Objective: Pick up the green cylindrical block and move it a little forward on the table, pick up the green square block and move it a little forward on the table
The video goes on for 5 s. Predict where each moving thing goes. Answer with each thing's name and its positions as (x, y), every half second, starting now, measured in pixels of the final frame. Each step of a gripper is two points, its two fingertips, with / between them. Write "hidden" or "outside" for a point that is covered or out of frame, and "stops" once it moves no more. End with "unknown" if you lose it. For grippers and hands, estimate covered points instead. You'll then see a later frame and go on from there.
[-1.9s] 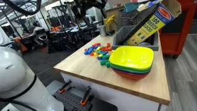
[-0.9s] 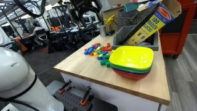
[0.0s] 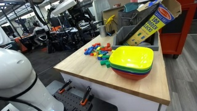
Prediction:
gripper: (92, 27)/(81, 32) (96, 33)/(86, 36) (99, 42)/(90, 42) (101, 50)/(93, 49) (102, 56)/(95, 54) (103, 60)/(97, 57) (104, 64)/(99, 61) (101, 64)/(100, 63) (100, 63)/(100, 63) (102, 59)/(100, 58) (105, 57)/(101, 54)

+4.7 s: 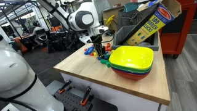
gripper: (103, 58)/(100, 56) (105, 56)/(101, 53) (101, 59)/(100, 56) (100, 63)/(101, 60) (101, 65)/(103, 62) (102, 63)/(103, 62) (105, 61)/(105, 59) (109, 57)/(108, 53) (108, 59)/(107, 54) (107, 62)/(107, 57) (107, 63)/(107, 58)

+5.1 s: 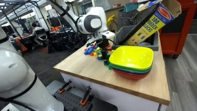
green cylindrical block: (107, 62) (107, 62) (107, 63) (107, 62) (107, 59) (104, 47) (104, 41) (106, 38) (110, 39) (111, 44) (111, 47)
gripper: (107, 63)/(107, 58) (107, 64)/(107, 59) (106, 68)/(107, 62) (107, 66)/(107, 63) (106, 63)/(106, 61) (105, 49)/(103, 48) (102, 41)/(101, 40) (106, 38)/(104, 37) (111, 41)/(109, 40) (112, 44)/(110, 45) (113, 46)/(109, 47)

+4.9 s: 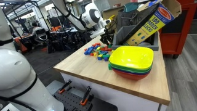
green cylindrical block: (111, 46) (110, 51) (110, 51) (110, 51) (110, 51) (110, 51) (110, 51) (110, 51) hidden hidden hidden
gripper: (113, 46)/(109, 46) (116, 41)/(108, 44) (114, 33)/(106, 35) (107, 32)/(100, 33) (103, 40)/(96, 40) (100, 49)/(96, 47) (99, 55)/(97, 51) (101, 61)/(101, 56) (108, 65)/(108, 59) (111, 67)/(111, 60) (111, 68)/(111, 63)

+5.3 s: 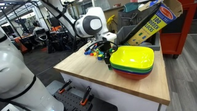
green square block: (110, 67) (108, 62) (103, 52) (103, 44) (104, 42) (108, 45) (111, 49) (111, 52) (111, 54) stops
gripper: (110, 67)/(111, 64) (110, 64)/(110, 62) (104, 53)/(103, 51) (103, 43)/(101, 42) (104, 42)/(103, 41) (110, 45)/(108, 44) (112, 50)/(111, 50) (113, 51)/(109, 50) (112, 43)/(106, 43) (100, 35)/(93, 36) (87, 32)/(79, 33)

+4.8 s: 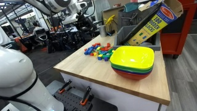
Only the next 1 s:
gripper: (93, 33)/(85, 34) (81, 30)/(72, 32) (78, 28)/(67, 29)

